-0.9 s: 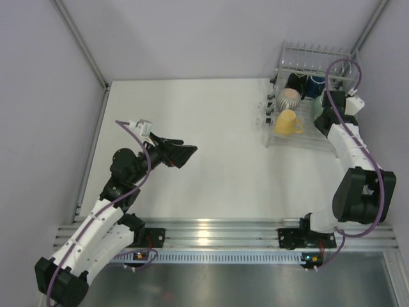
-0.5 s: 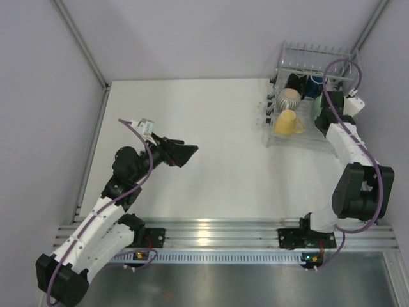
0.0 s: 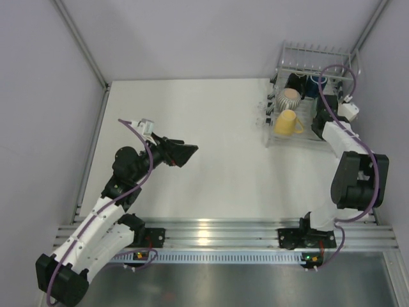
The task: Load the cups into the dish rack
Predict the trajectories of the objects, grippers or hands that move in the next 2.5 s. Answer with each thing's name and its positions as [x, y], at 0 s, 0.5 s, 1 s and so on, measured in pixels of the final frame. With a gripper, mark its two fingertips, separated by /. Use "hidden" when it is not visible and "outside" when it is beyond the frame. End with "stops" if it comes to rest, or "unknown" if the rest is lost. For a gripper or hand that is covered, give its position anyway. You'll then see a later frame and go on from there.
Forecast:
cream and pink cup: hidden hidden hidden hidden [328, 126] [334, 120]
robot's left gripper: [184, 141]/[197, 146] [184, 141]/[197, 146] [184, 141]/[197, 146] [185, 142]/[197, 146] [187, 136]/[201, 140] [190, 133]/[206, 136]
robot's right gripper: [322, 132]/[324, 134] [323, 131]/[326, 135] [321, 128]/[325, 133] [316, 126]/[321, 133] [312, 119]/[326, 137] [296, 123]/[315, 132]

